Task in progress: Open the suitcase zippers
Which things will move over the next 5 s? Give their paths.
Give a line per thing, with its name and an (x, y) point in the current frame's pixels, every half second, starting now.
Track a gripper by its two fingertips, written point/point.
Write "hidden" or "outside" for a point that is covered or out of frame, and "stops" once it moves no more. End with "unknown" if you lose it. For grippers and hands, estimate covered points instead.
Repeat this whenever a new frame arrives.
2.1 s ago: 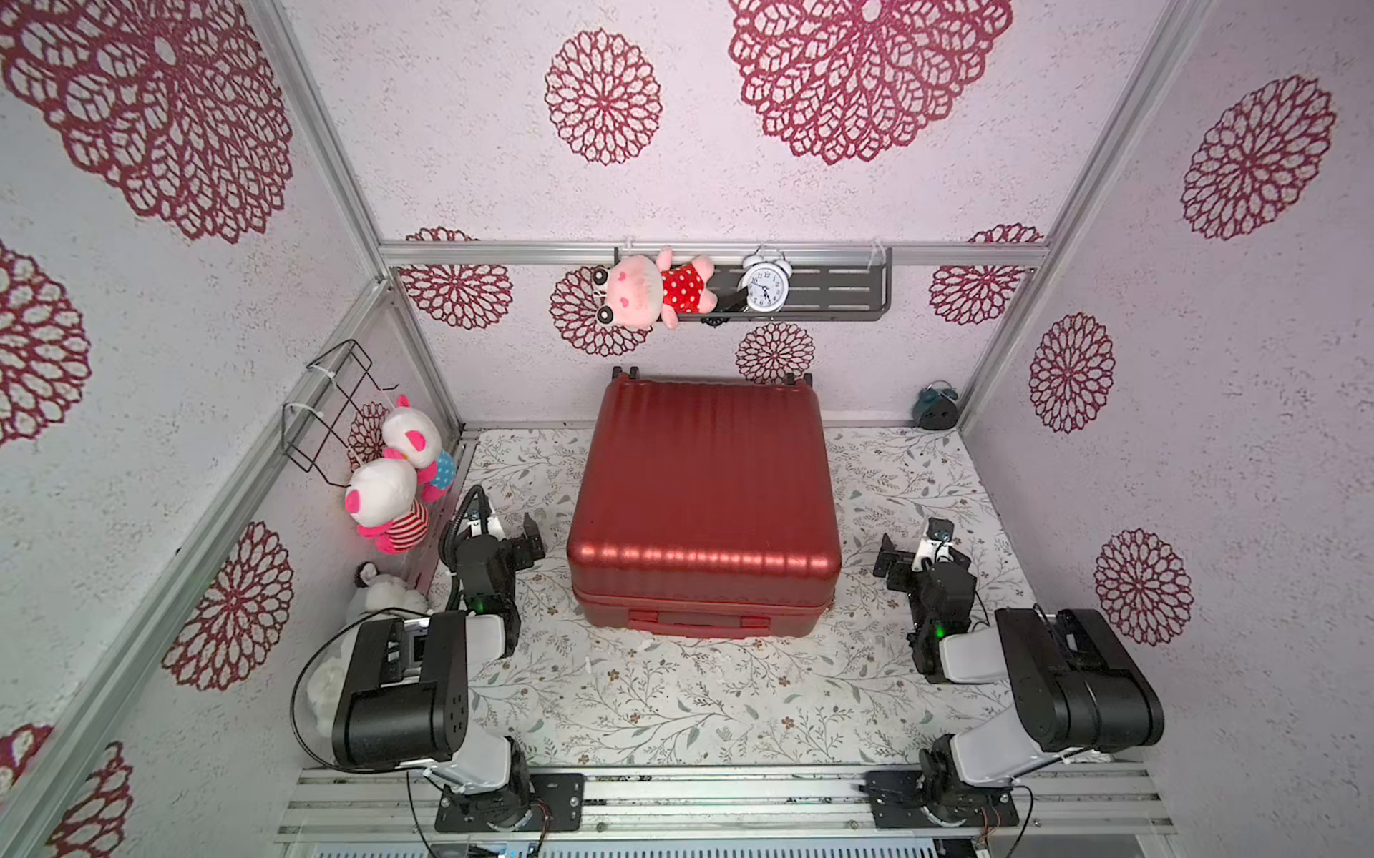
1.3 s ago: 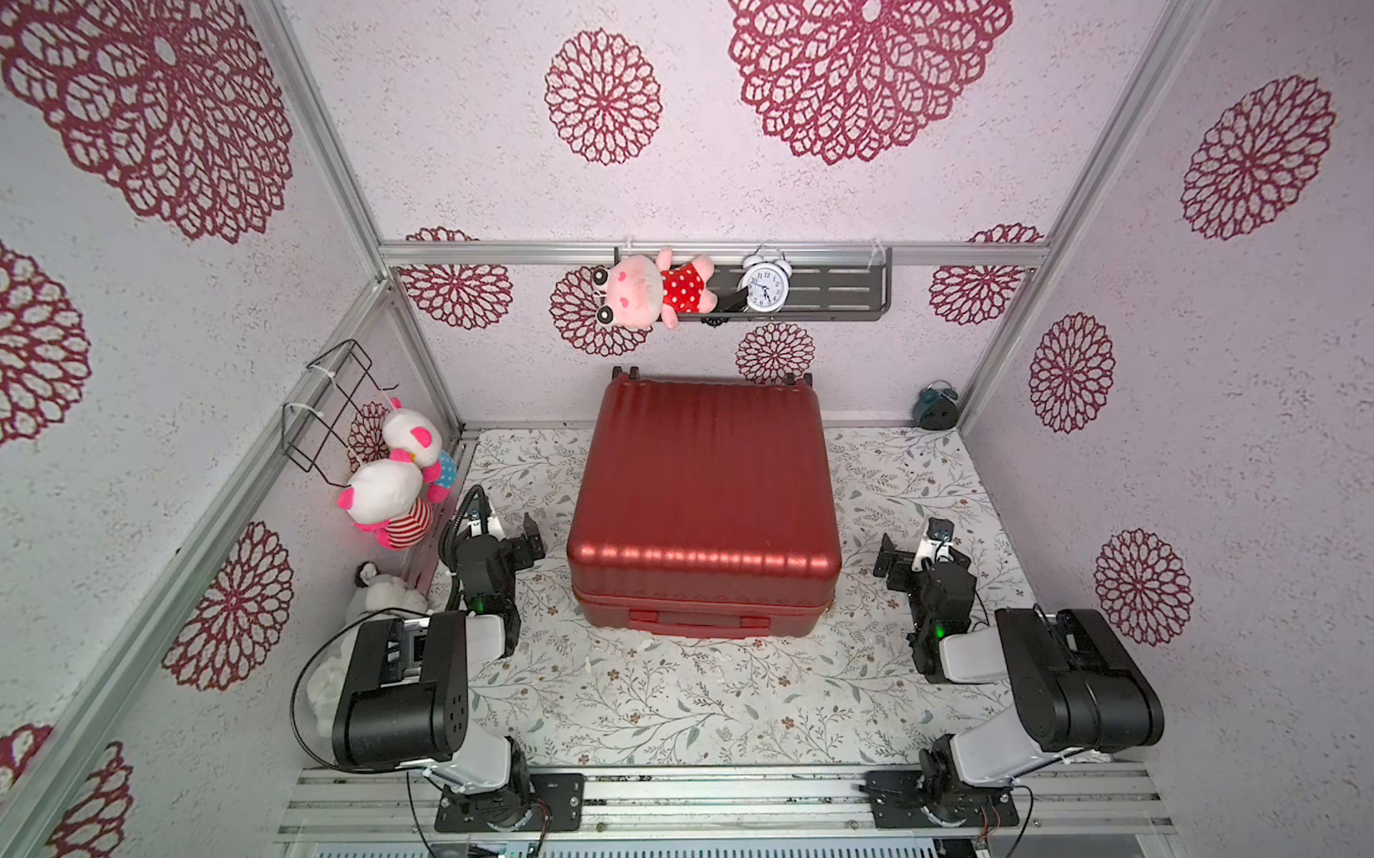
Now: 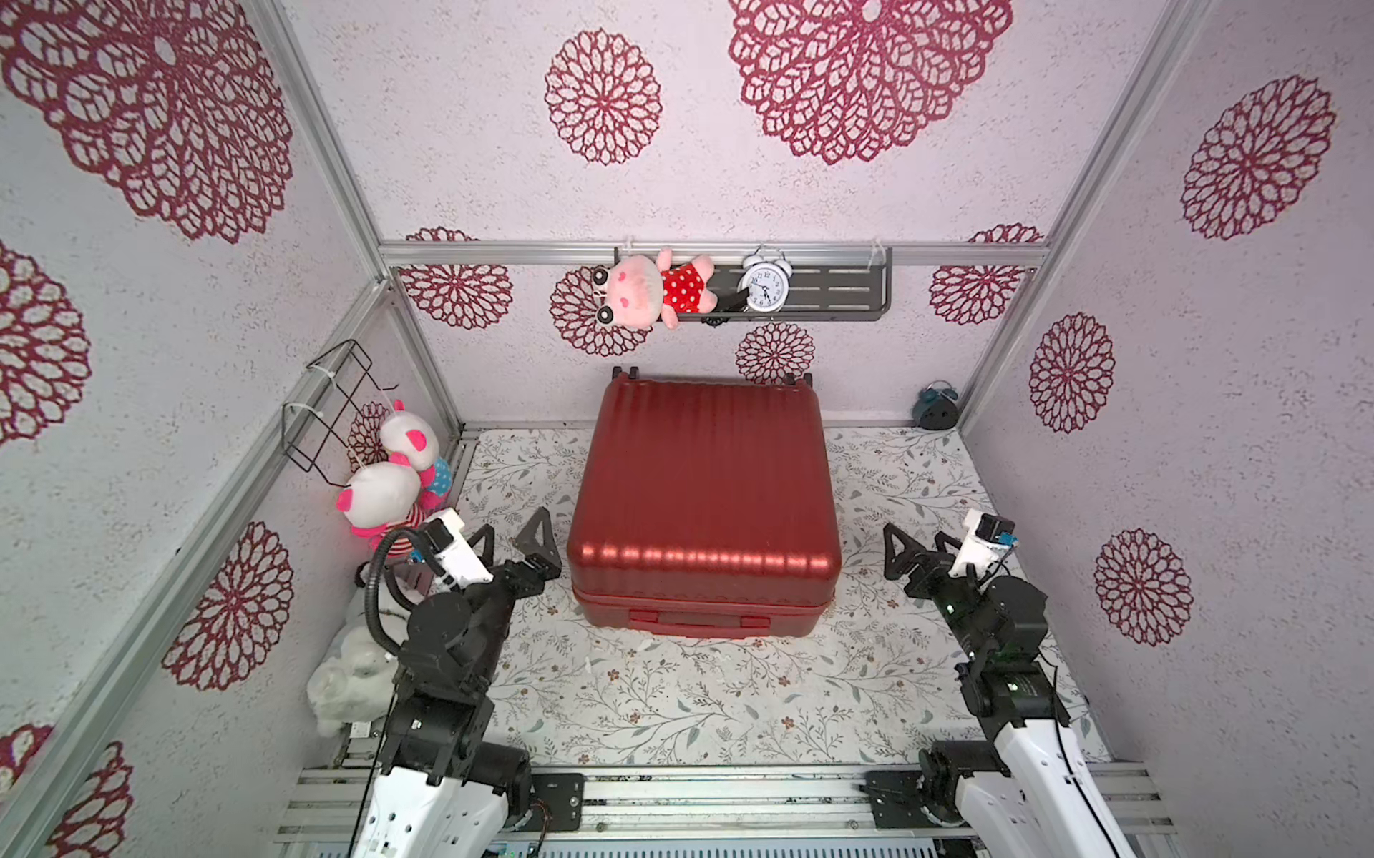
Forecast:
red hard-shell suitcase: (704, 506) (704, 506) (686, 503) (668, 495) stops
robot's left gripper: (491, 527)/(544, 510) (501, 572)/(547, 551) (509, 563)/(552, 553) (548, 557)/(591, 555) (624, 545)/(678, 558) (630, 549)/(686, 564) (634, 546)/(690, 562) stops
robot's right gripper: (889, 526)/(937, 534) (858, 555)/(887, 557) (783, 567)/(804, 550) (783, 598)/(817, 575) (795, 621)/(818, 610) (772, 634)/(800, 610) (756, 622)/(770, 605) (756, 616)/(766, 604) stops

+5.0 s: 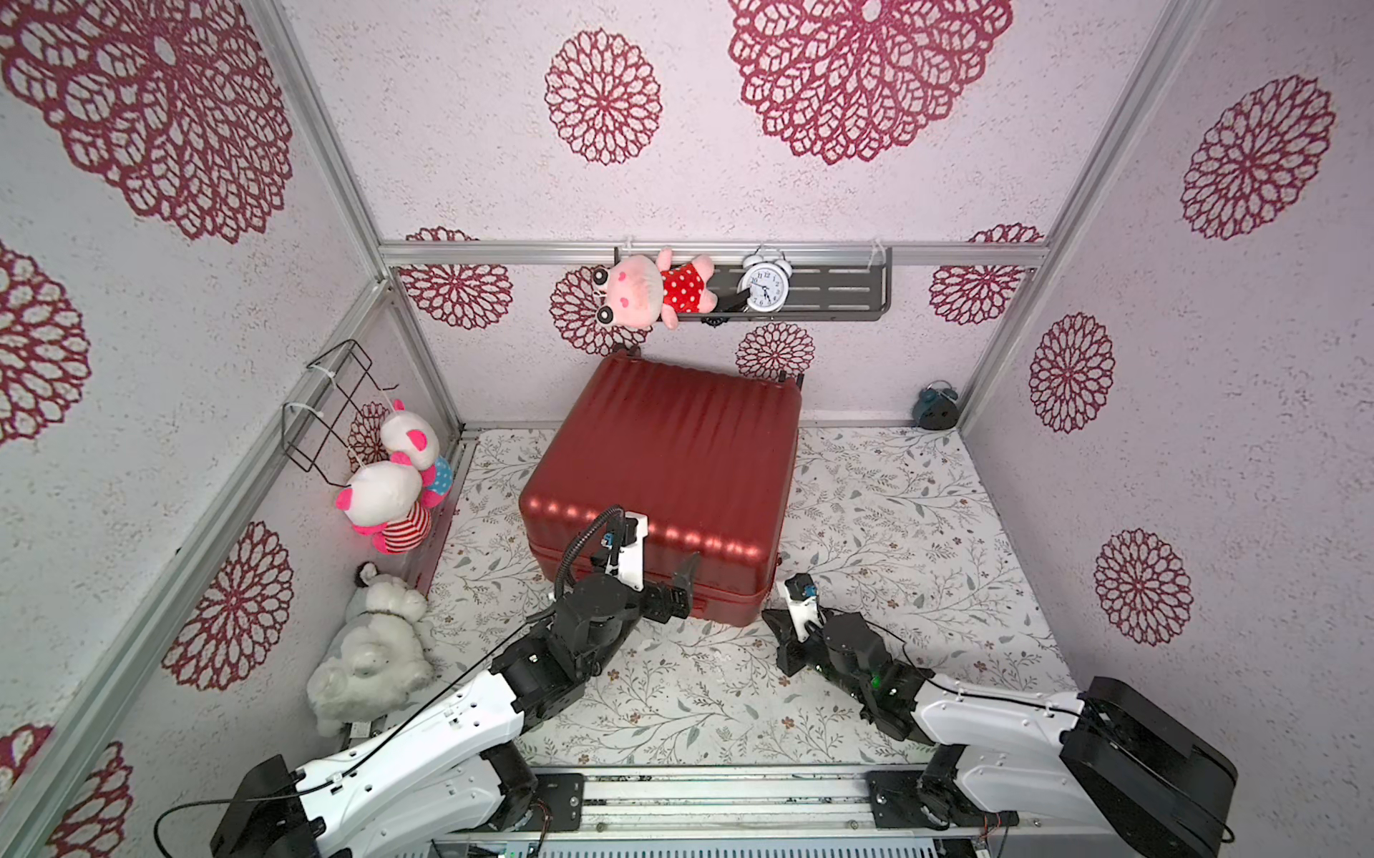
red hard-shell suitcase: (670, 489) (670, 489) (670, 489) (670, 489) (671, 489) (674, 489) (698, 493) (725, 498) (769, 504) stops
robot's left gripper: (640, 542)/(697, 557) (641, 541)/(698, 556) (624, 544)/(686, 561) (512, 501)/(577, 483) (499, 488)/(545, 458) (532, 496)/(572, 470) (564, 519)/(610, 498) (592, 525)/(641, 506) (651, 549)/(702, 539) (673, 566)/(724, 564) (665, 564)/(717, 561)
robot's right gripper: (764, 614)/(766, 613) (756, 629)/(757, 628) (745, 630)/(747, 629) (745, 631)/(746, 630) (744, 633)/(746, 631) (753, 636)/(755, 635) (776, 637)/(777, 636) (772, 639)/(774, 638) (738, 659)/(740, 658) (757, 652)/(776, 638) (807, 594)/(831, 589)

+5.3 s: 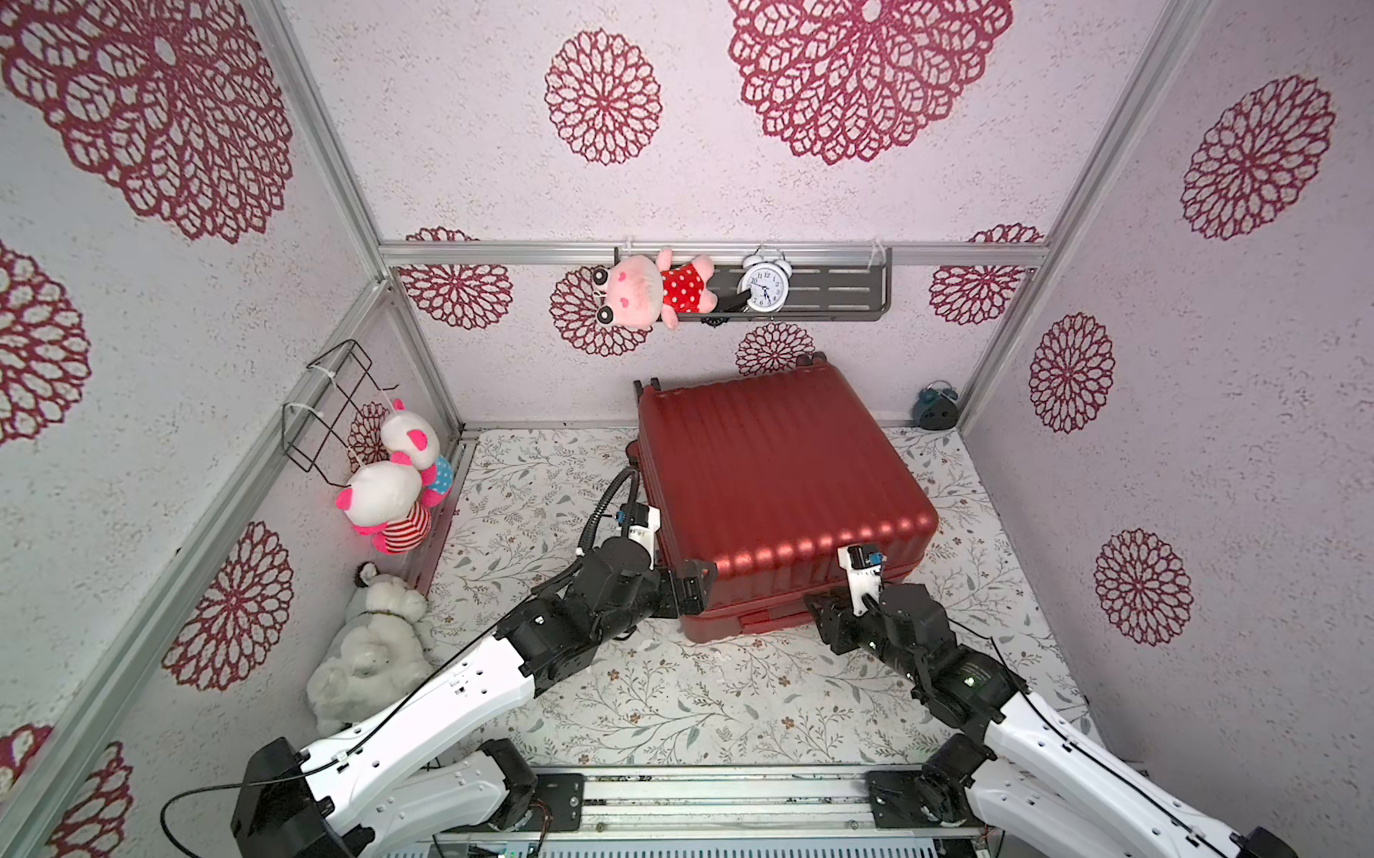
robot's left gripper: (660, 569)/(713, 566) (660, 570)/(713, 569) (664, 570)/(716, 569) (669, 569)/(720, 568) (680, 569)/(730, 569) (685, 570)/(734, 569) (694, 570)/(742, 569) (691, 570)/(739, 569) (621, 557)/(671, 550) (650, 587)/(695, 583) (742, 592)/(786, 595)
robot's right gripper: (807, 597)/(832, 590) (819, 618)/(837, 612) (827, 607)/(840, 604) (826, 600)/(829, 600) (823, 607)/(825, 606) (796, 615)/(798, 614) (743, 629)/(745, 628) (714, 631)/(715, 630) (715, 645)/(716, 643) (757, 677)/(759, 676) (805, 661)/(807, 661)

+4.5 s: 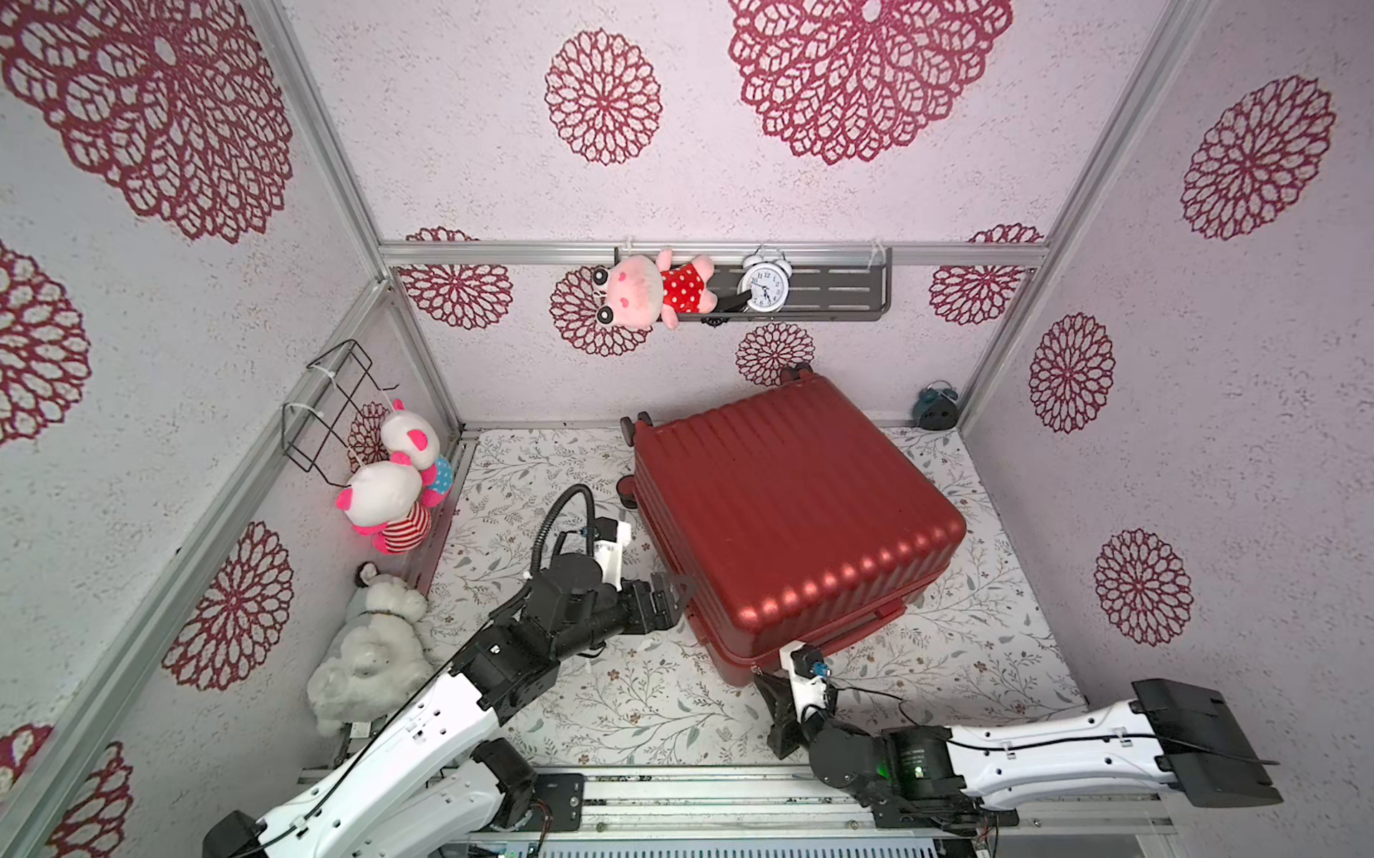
red hard-shell suitcase: (792, 517) (805, 508) (820, 493) (820, 498) (820, 498) (820, 498) (820, 498) (820, 498) (815, 501) (776, 505) (749, 513)
robot's left gripper: (650, 587)/(695, 583) (742, 592)/(786, 596) (778, 579)/(824, 580) (744, 556)/(791, 561) (601, 472)/(636, 447) (619, 425)/(635, 392) (642, 432)/(649, 397) (667, 419)/(669, 385) (661, 419)/(662, 399) (608, 453)/(609, 433) (569, 501)/(576, 480)
robot's right gripper: (757, 677)/(759, 676) (805, 661)/(807, 661) (813, 645)/(815, 644) (786, 648)/(788, 647) (785, 649)/(787, 648) (785, 650)/(787, 648) (781, 651)/(784, 649) (781, 651)/(784, 650) (782, 653)/(784, 652) stops

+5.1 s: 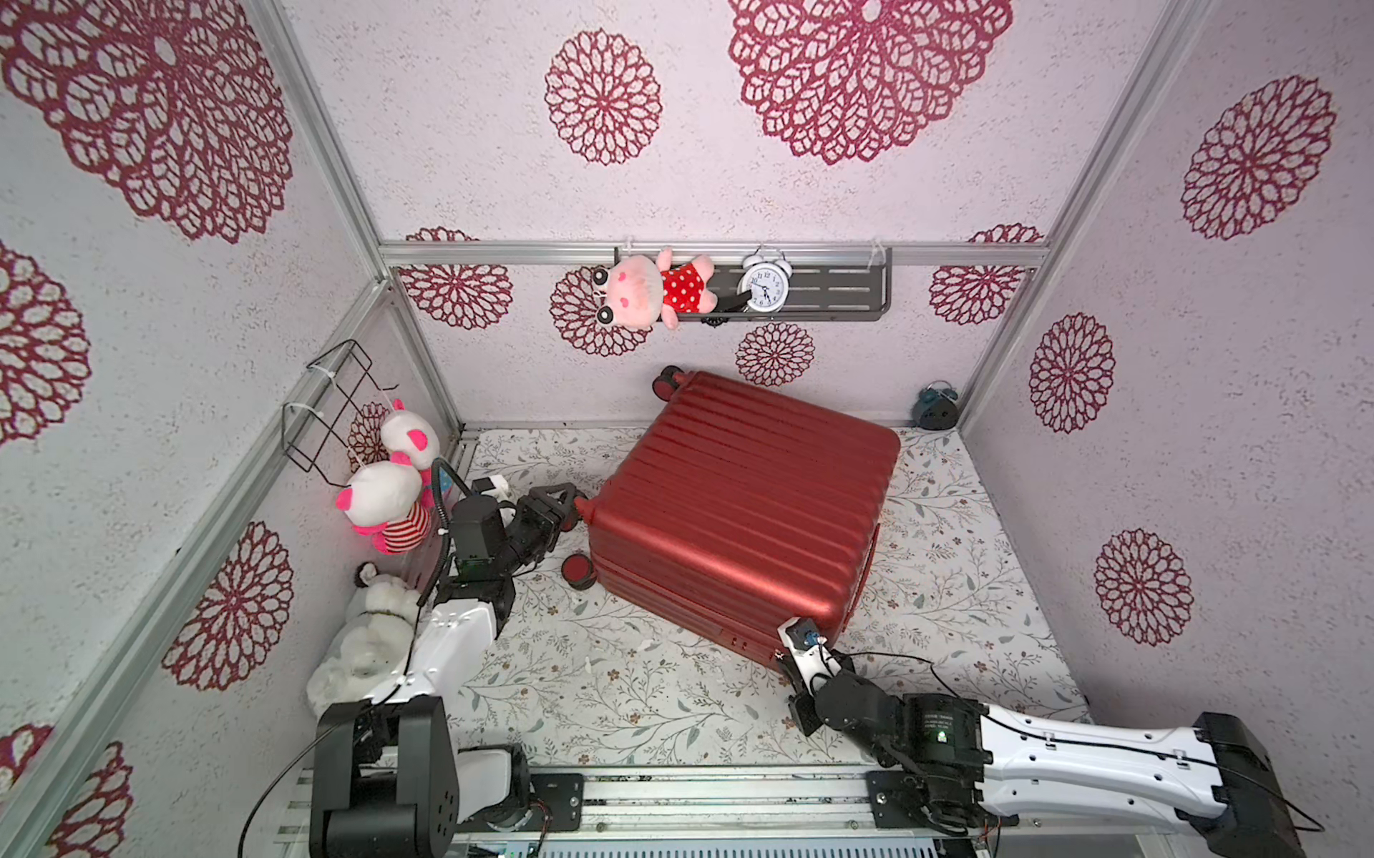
red hard-shell suitcase: (745, 515) (763, 520) (785, 510) (802, 492) (824, 483) (837, 478) stops
robot's left gripper: (566, 508)/(575, 487) (577, 536)/(589, 514) (617, 564)/(636, 549) (670, 572)/(693, 562) (722, 565)/(747, 558) (740, 578)/(783, 572) (724, 581)/(774, 581) (704, 542)/(753, 538) (724, 550)/(771, 546) (688, 532)/(730, 526) (708, 574)/(727, 570)
robot's right gripper: (779, 662)/(781, 661) (764, 653)/(766, 651) (775, 632)/(777, 631) (786, 611)/(788, 610) (792, 613)/(795, 612) (792, 612)/(794, 612) (792, 615)/(794, 614) (802, 622)/(804, 622) stops

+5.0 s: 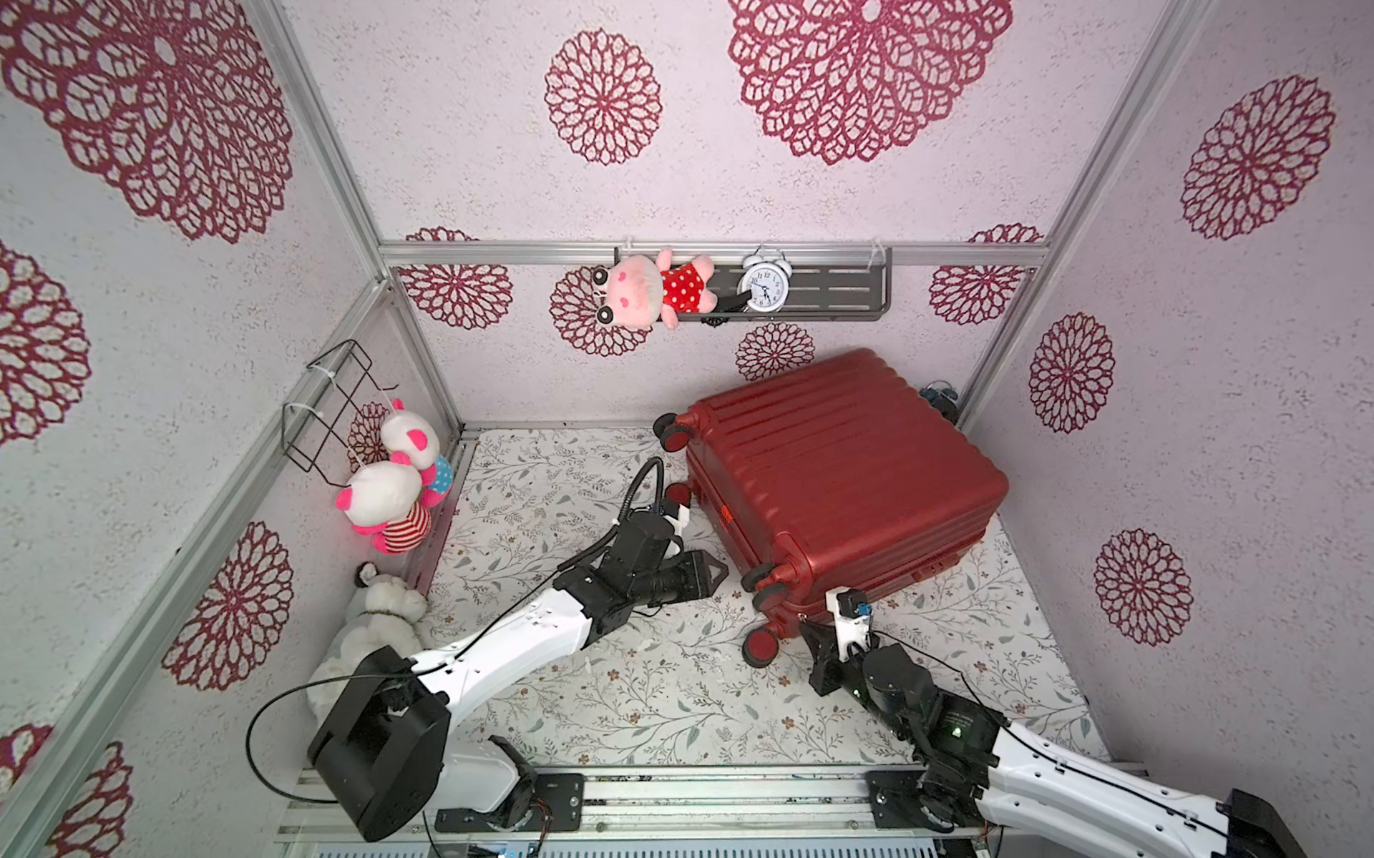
red hard-shell suitcase: (839, 487) (839, 487) (839, 489) (839, 489) (839, 489) (839, 489) (839, 489) (822, 493) (766, 493) (745, 497) (745, 500)
robot's left gripper: (708, 574)/(727, 570) (730, 573)/(748, 570) (601, 480)/(646, 459) (641, 453)/(665, 420) (664, 434)/(673, 401) (664, 424)/(668, 405) (674, 434)/(678, 410) (658, 440)/(663, 421) (596, 497)/(605, 479) (580, 523)/(592, 505) (583, 529)/(597, 511)

